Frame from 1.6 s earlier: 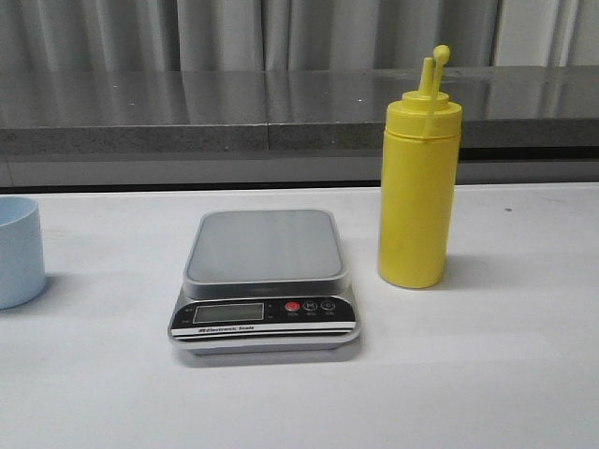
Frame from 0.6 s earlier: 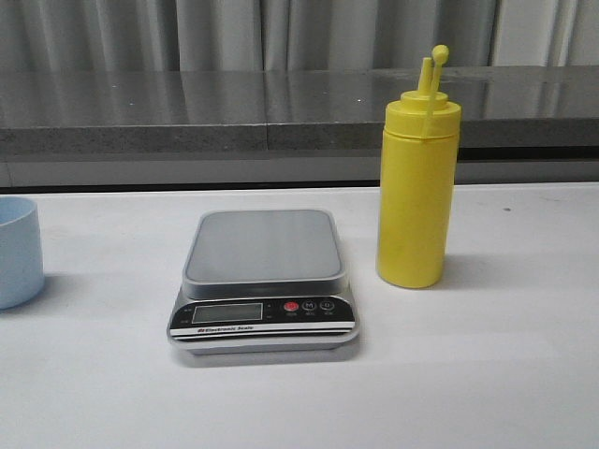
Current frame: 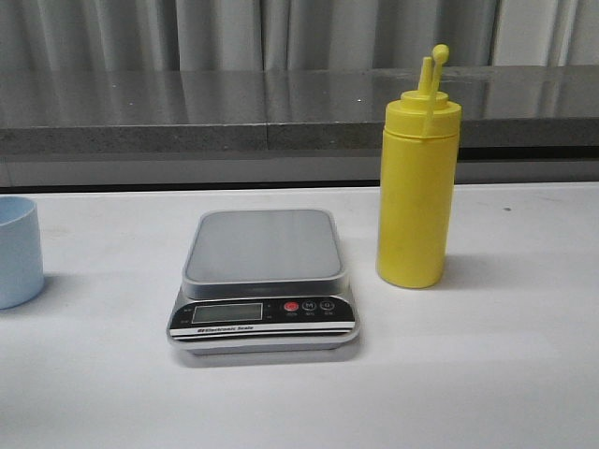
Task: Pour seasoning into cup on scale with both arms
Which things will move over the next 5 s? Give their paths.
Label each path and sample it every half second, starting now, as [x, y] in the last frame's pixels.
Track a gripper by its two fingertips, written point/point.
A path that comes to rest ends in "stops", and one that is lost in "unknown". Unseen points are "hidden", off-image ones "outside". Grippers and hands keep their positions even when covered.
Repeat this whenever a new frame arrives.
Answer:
light blue cup: [4, 252] [4, 252] [4, 252] [4, 252] [4, 252] [6, 250] [14, 227] [44, 139] [140, 146] [246, 171] [262, 186]
robot's left gripper: outside outside outside outside outside outside outside outside [114, 114]/[117, 113] [226, 153]/[228, 153] [220, 183]/[222, 183]

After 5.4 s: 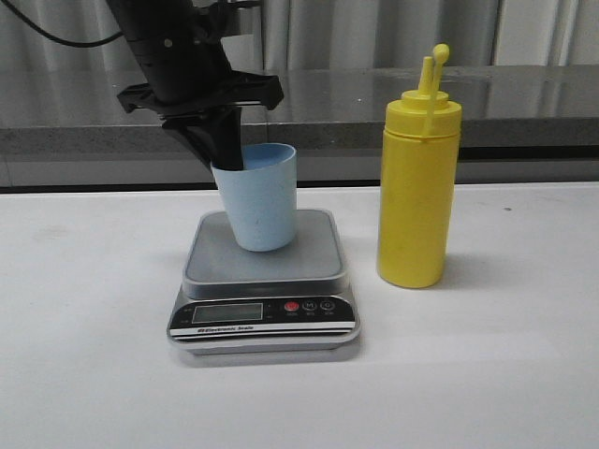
robot's left gripper: [220, 184]/[223, 184] [208, 171]/[233, 172] [190, 150]/[238, 150] [53, 20]/[106, 11] outside outside stops

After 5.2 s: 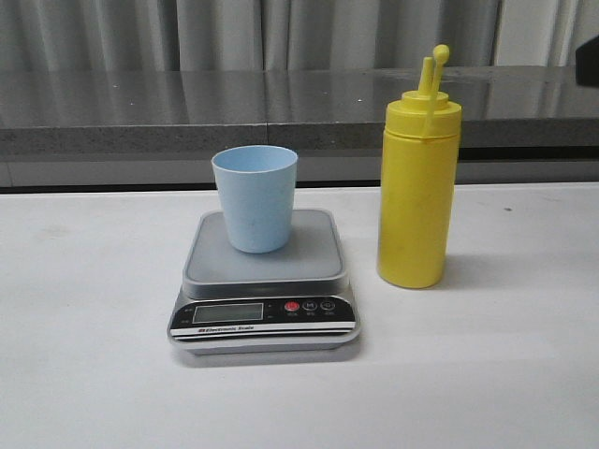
yellow squeeze bottle: [418, 181] [418, 181] [418, 181] [418, 181] [419, 181] [420, 180] [410, 170] [395, 150] [386, 138] [382, 134] [386, 132]
robot's right gripper: outside [513, 145]/[582, 132] [449, 181]/[509, 169] [420, 198]/[475, 187] [394, 177]/[445, 166] [395, 179]/[437, 170] [374, 176]/[411, 158] [381, 161]/[406, 123] [363, 155]/[378, 108] [370, 157]/[383, 108] [365, 162]/[372, 109]

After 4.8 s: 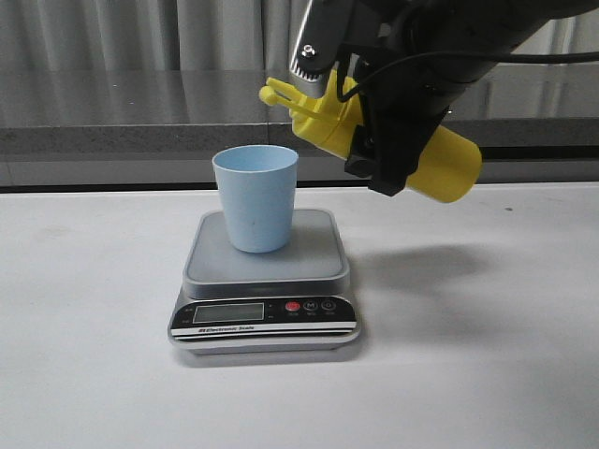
yellow squeeze bottle: [382, 136] [392, 127] [396, 111] [398, 106] [399, 108] [400, 110] [422, 105] [407, 71] [418, 101] [413, 149] [409, 172]
robot's right gripper: [364, 161]/[374, 109] [376, 152]/[377, 97] [389, 137]/[380, 81] [385, 129]/[371, 73] [388, 127]/[375, 71] [380, 134]/[388, 79] [394, 119]/[429, 80] [379, 71]/[425, 55] [395, 85]/[444, 76] [383, 143]/[430, 133] [380, 168]/[425, 160]

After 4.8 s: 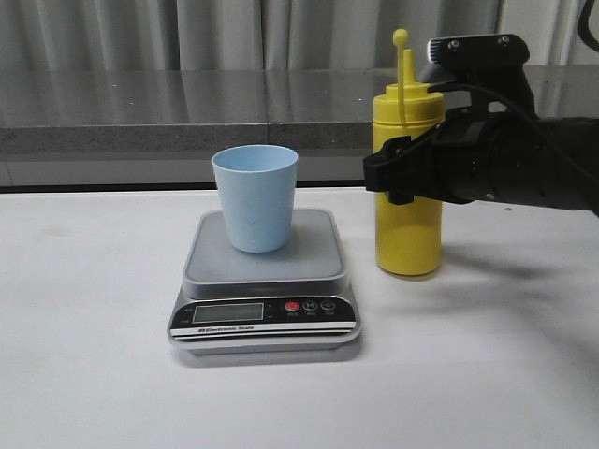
robot's right gripper: [381, 168]/[426, 159] [383, 173]/[429, 165] [380, 169]/[436, 160] [398, 175]/[458, 165] [457, 155]/[526, 147] [547, 69]/outside outside stops

